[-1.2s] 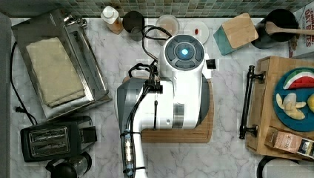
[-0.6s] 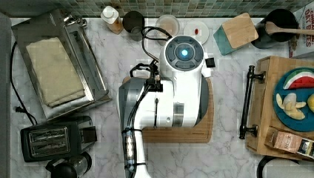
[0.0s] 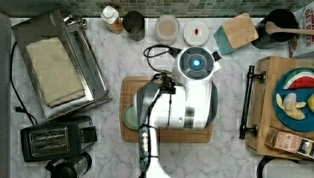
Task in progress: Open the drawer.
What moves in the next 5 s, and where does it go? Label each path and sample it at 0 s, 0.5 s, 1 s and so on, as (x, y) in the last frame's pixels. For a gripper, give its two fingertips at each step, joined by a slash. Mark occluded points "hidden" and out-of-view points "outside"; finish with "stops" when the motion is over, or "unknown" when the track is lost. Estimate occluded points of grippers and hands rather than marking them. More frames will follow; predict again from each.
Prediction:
wooden drawer with black handle: (288, 108) (288, 108) (288, 108) (288, 108) (288, 108) (288, 108) (288, 108) (287, 108) (282, 107) (272, 106) (255, 103)
gripper: (195, 85)/(172, 79) (231, 90)/(208, 82) (261, 87)/(237, 81) (262, 101)/(240, 94) (259, 98)/(237, 93) (257, 95)/(236, 90) (253, 95)/(232, 89) (249, 99)/(229, 93) (244, 101)/(224, 96) (232, 99)/(213, 94) (214, 95)/(195, 89)

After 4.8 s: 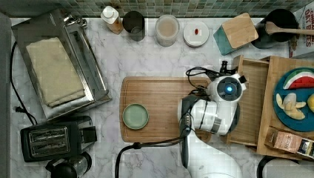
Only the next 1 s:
wooden drawer with black handle: (262, 104) (246, 102) (239, 101)
gripper: (222, 96)/(203, 90) (205, 94)/(186, 89) (199, 93)/(181, 86)

